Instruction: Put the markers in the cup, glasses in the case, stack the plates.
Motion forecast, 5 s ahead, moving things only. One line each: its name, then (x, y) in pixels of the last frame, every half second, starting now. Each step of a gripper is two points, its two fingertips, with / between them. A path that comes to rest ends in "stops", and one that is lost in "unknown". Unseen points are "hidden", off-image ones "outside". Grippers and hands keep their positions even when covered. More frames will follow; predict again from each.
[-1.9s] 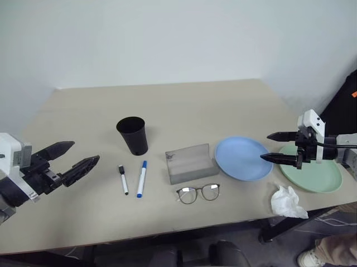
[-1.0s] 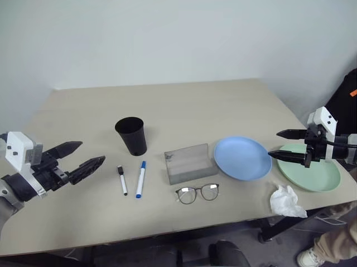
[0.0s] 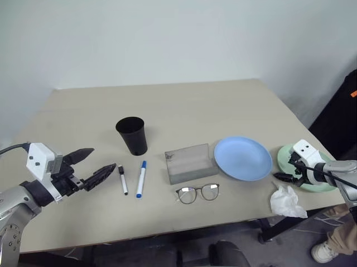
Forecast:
green plate: (310, 168) (289, 152) (268, 136) (248, 139) (243, 149) (239, 157) stops
crumpled white tissue: (286, 202) (286, 202) (286, 202) (286, 202) (286, 202) (286, 202) (286, 202) (286, 202) (284, 202) (282, 201) (281, 195)
left gripper: (94, 149)/(116, 164) (95, 149)/(117, 164) (96, 149)/(118, 165) (98, 149)/(119, 165) (99, 149)/(120, 166) stops
right gripper: (289, 157)/(273, 175) (274, 151)/(263, 163) (258, 145)/(253, 151) (244, 153)/(241, 157) (240, 165)/(238, 169) (236, 171)/(235, 179) (238, 157)/(238, 182) (275, 172)/(277, 197) (276, 181)/(278, 197) (278, 189)/(278, 197) (277, 185)/(277, 189)

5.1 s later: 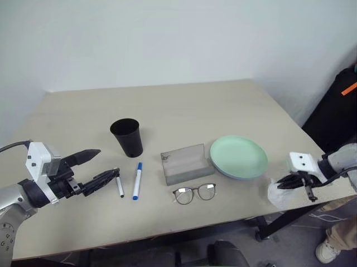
crumpled white tissue: (281, 194) (247, 147) (248, 156) (249, 158) (249, 159) (249, 159) (249, 159) (249, 159) (249, 159) (252, 159) (255, 159)
dark-framed glasses: (196, 194) (196, 194) (196, 194) (196, 194) (196, 194) (196, 194) (196, 194) (195, 192) (196, 191) (199, 189) (198, 171)
left gripper: (101, 150)/(119, 170) (100, 149)/(119, 168) (100, 149)/(119, 168) (149, 154)/(161, 175) (181, 163)/(189, 187) (195, 170)/(201, 195) (196, 176)/(204, 197) (197, 179)/(202, 194) (196, 182)/(199, 196) (201, 184)/(202, 187) (199, 168)/(200, 171)
right gripper: (277, 182)/(277, 187) (248, 139)/(245, 144) (249, 144)/(247, 155) (248, 132)/(249, 151) (246, 128)/(248, 151) (243, 132)/(245, 155) stops

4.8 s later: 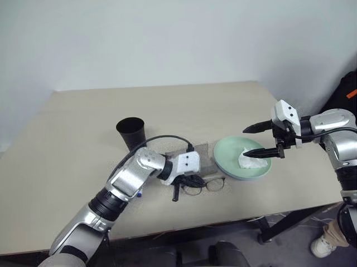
dark-framed glasses: (203, 186) (190, 150) (192, 160) (190, 164) (191, 166) (192, 168) (192, 168) (192, 168) hidden hidden hidden
gray glasses case: (189, 164) (189, 164) (191, 164) (192, 164) (193, 164) (193, 164) (193, 164) (193, 164) (195, 170) stops
left gripper: (205, 182)/(206, 185) (190, 147)/(191, 150) (193, 158)/(194, 161) (192, 163)/(193, 165) (193, 165)/(194, 168) (196, 156)/(196, 169) (196, 141)/(197, 144) (181, 145)/(181, 147) (185, 160)/(186, 162) (187, 168)/(189, 171) (160, 151)/(167, 161)

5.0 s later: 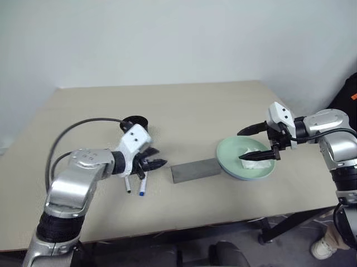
black-capped marker: (125, 179) (125, 179) (125, 179) (125, 179) (125, 179) (125, 176) (124, 182) (155, 149) hidden hidden hidden
left gripper: (160, 151)/(167, 161) (124, 163)/(139, 169) (110, 169)/(126, 170) (114, 166)/(130, 167) (118, 168)/(130, 168) (123, 167)/(129, 168) (132, 171)/(135, 173) (170, 130)/(172, 132) (133, 76)/(138, 78) (133, 74)/(139, 75) (130, 89)/(143, 92)
right gripper: (237, 134)/(238, 157) (232, 136)/(235, 159) (227, 136)/(231, 159) (226, 136)/(230, 159) (226, 137)/(229, 161) (225, 138)/(228, 161) (224, 137)/(227, 161) (224, 137)/(226, 161) (222, 138)/(225, 161) stops

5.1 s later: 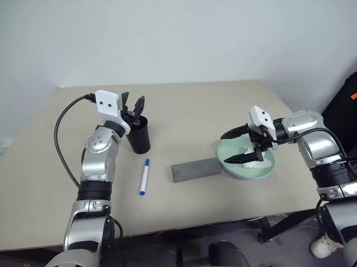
blue-capped marker: (143, 178) (143, 178) (143, 178) (144, 177) (146, 177) (143, 177) (171, 132) (148, 91) (139, 95) (136, 105) hidden
left gripper: (128, 92)/(144, 96) (125, 118)/(143, 123) (132, 154)/(151, 158) (138, 171)/(154, 173) (143, 172)/(151, 174) (143, 171)/(148, 174) (173, 130)/(176, 133) (146, 87)/(153, 89) (136, 91)/(143, 92) (133, 100)/(140, 101) (122, 102)/(143, 108)
right gripper: (220, 138)/(224, 161) (223, 137)/(226, 160) (222, 137)/(226, 160) (222, 137)/(225, 160) (221, 137)/(225, 160) (221, 137)/(224, 160) (220, 136)/(223, 159) (219, 136)/(221, 159) (225, 126)/(226, 149) (226, 124)/(226, 146) (225, 123)/(226, 146)

